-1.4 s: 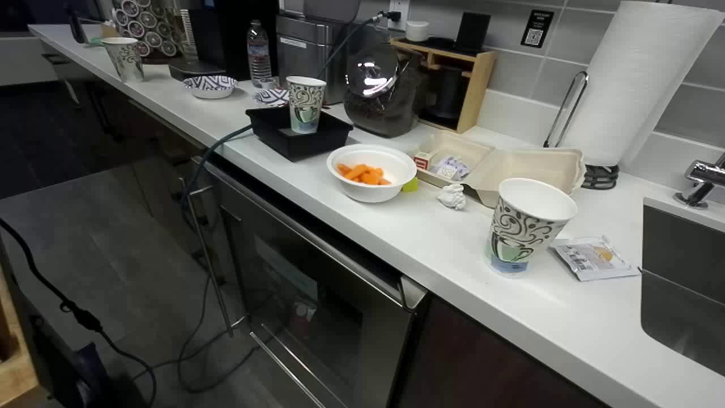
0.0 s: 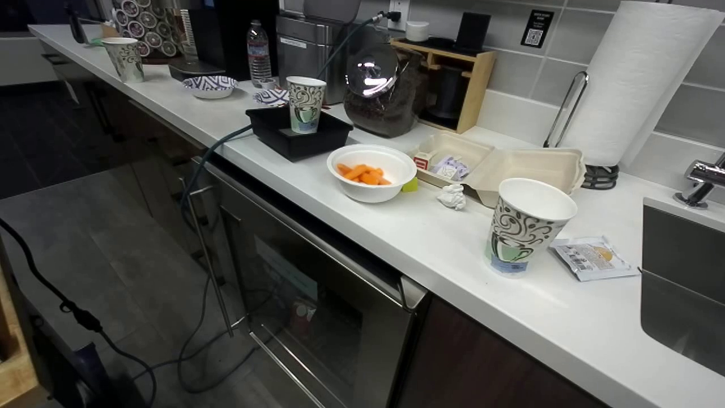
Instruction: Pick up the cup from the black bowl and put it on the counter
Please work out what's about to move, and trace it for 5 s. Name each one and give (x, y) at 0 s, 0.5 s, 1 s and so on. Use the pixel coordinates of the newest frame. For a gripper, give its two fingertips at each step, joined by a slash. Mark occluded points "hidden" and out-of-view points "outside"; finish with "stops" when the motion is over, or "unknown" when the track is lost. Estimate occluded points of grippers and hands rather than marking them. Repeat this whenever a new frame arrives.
patterned paper cup: (305, 104) (305, 104) (305, 104) (305, 104) (305, 104) (304, 104) (302, 105) (301, 105) (301, 88) (306, 56) (306, 55)
gripper: outside (132, 5)/(156, 3) outside (195, 15)/(212, 9) (279, 69)/(286, 60) (315, 88)/(317, 79) (304, 95)/(305, 91) (298, 95)/(299, 95) (300, 77)/(300, 77) (302, 38)/(302, 38) (301, 44)/(302, 44)

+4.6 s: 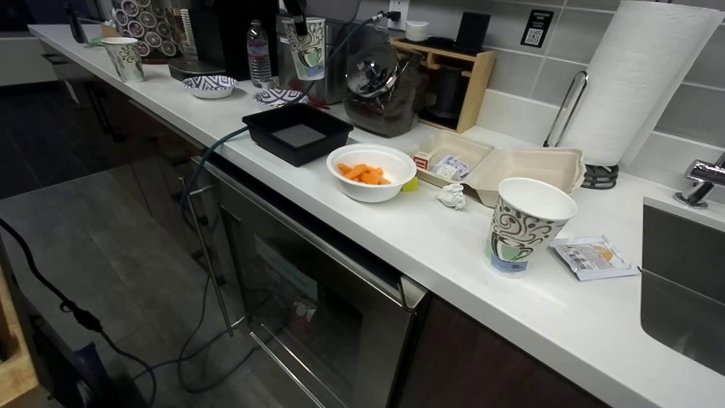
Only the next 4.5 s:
patterned paper cup: (307, 49) (306, 56) (320, 69) (329, 86) (335, 93) (338, 88) (336, 88) stops
gripper: (303, 36)/(303, 35) (302, 45)/(302, 45) (314, 57)/(314, 56) (324, 81)/(325, 81) (332, 88)/(332, 87) (335, 81)/(335, 80) (331, 81)/(332, 80) (329, 83)/(332, 79) (327, 66)/(333, 54) (303, 4)/outside

